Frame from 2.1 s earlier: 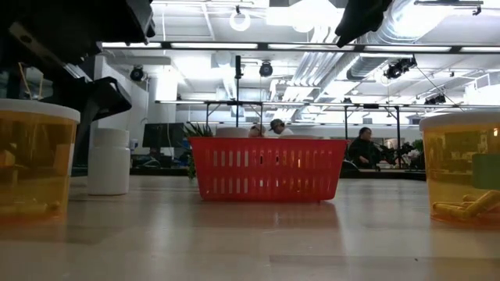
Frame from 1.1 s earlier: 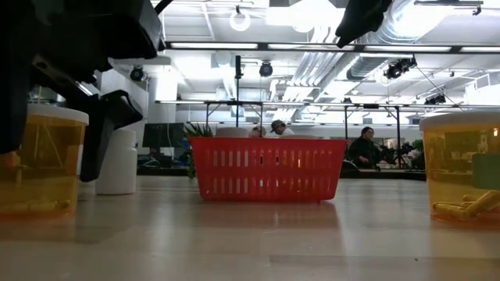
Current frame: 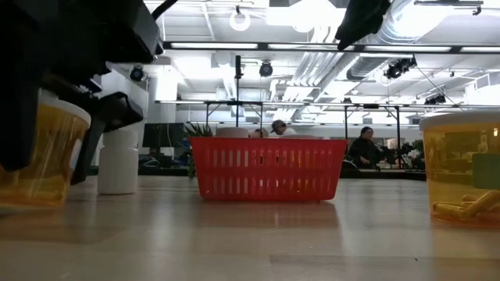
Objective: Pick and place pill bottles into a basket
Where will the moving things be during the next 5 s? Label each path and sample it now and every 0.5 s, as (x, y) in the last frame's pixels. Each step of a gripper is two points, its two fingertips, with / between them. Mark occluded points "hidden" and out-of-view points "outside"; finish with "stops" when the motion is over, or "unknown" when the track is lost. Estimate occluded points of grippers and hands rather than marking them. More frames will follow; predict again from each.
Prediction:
amber pill bottle: (37, 151) (125, 94) (202, 83) (224, 85) (247, 88) (270, 91) (266, 118) (262, 146) (268, 140) (267, 133) (259, 139)
robot's left gripper: (79, 184)/(14, 170) (154, 121)/(113, 112) (220, 100)/(204, 92) (255, 86)/(247, 77) (283, 92)/(278, 81) (287, 109)/(279, 97) (277, 143)/(268, 135) (274, 167)/(266, 167) (286, 151)/(281, 148) (276, 151)/(268, 147) (266, 155)/(259, 151)

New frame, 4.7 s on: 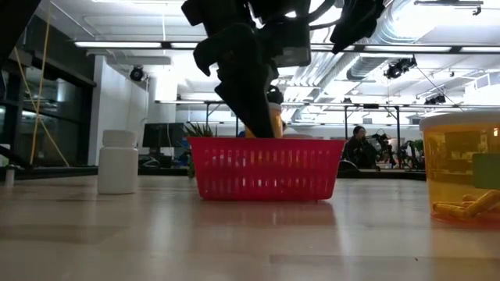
amber pill bottle: (264, 135) (255, 142) (249, 149) (248, 159) (248, 164) stops
red plastic basket: (266, 169) (255, 168) (251, 168) stops
robot's left gripper: (278, 150)/(271, 146) (261, 157)/(254, 154) (259, 156)/(255, 157) (253, 157)/(245, 160) (255, 145)/(246, 151) (251, 110)/(239, 99) (235, 56)/(229, 30) (181, 53)/(170, 30) (115, 77)/(103, 52) (95, 109)/(77, 86) (101, 103)/(74, 65)
robot's right gripper: (331, 43)/(333, 54) (331, 44)/(333, 54) (331, 44)/(333, 54) (333, 46)/(335, 55) (333, 47)/(335, 56) (333, 46)/(335, 56) (335, 46)/(337, 56) (338, 44)/(339, 57) (343, 44)/(344, 59) (346, 42)/(350, 59) (338, 58)/(342, 73)

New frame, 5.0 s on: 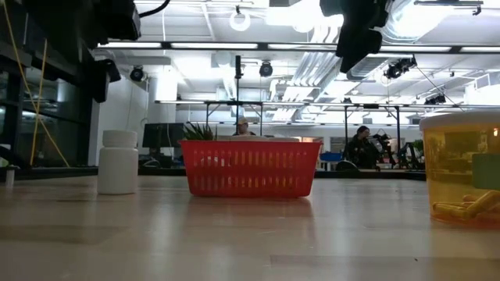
white pill bottle: (118, 162) (118, 162) (118, 162) (118, 162) (115, 162) (111, 162) (106, 162) (103, 161) (113, 157) (122, 152) (148, 132)
robot's left gripper: (101, 103)/(74, 65) (120, 128)/(96, 97) (128, 153)/(107, 125) (133, 158)/(111, 126) (139, 159)/(119, 136) (135, 158)/(114, 131) (132, 155)/(115, 133) (116, 182)/(89, 170) (123, 183)/(99, 171) (131, 178)/(112, 167) (142, 160)/(124, 147)

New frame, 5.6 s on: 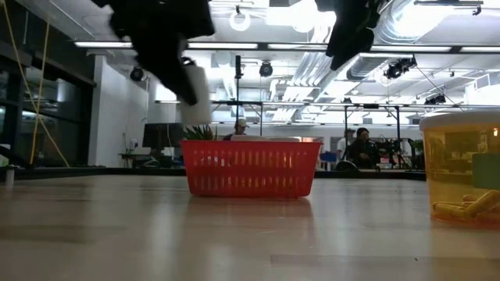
white pill bottle: (192, 95) (237, 66) (269, 96) (277, 114) (282, 121) (283, 124) (282, 126) (282, 128) (285, 122) (283, 122) (279, 133)
robot's left gripper: (201, 112)/(194, 104) (246, 79)/(244, 65) (284, 109)/(284, 96) (281, 133)/(280, 123) (286, 140)/(288, 134) (286, 141)/(288, 136) (286, 141)/(287, 138) (286, 141)/(287, 139) (289, 130)/(291, 129) stops
robot's right gripper: (327, 58)/(332, 70) (321, 61)/(327, 72) (311, 58)/(318, 70) stops

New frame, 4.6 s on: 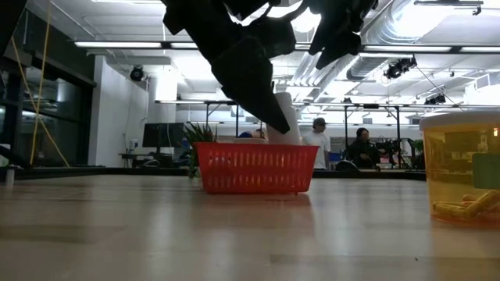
white pill bottle: (283, 123) (278, 138) (269, 162) stops
robot's left gripper: (286, 131)/(288, 130) (286, 130)/(288, 130) (286, 129)/(289, 129) (298, 101)/(301, 94) (272, 108)/(269, 90) (246, 42)/(245, 12) (196, 7)/outside outside outside outside outside
robot's right gripper: (310, 56)/(316, 69) (310, 56)/(316, 69) (310, 56)/(316, 69) (310, 57)/(316, 69) (323, 61)/(327, 71) (379, 48)/(375, 64) (438, 30)/(428, 53) (489, 22)/(478, 45) outside outside outside

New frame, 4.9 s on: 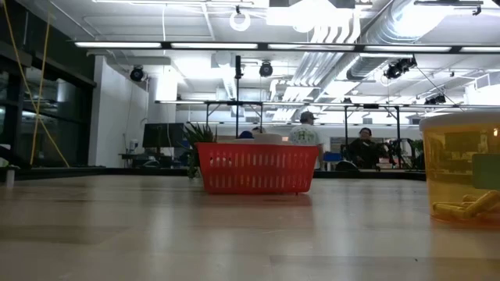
robot's right gripper: outside outside outside outside outside outside outside outside outside (456, 116)/(472, 129) (369, 52)/(380, 69)

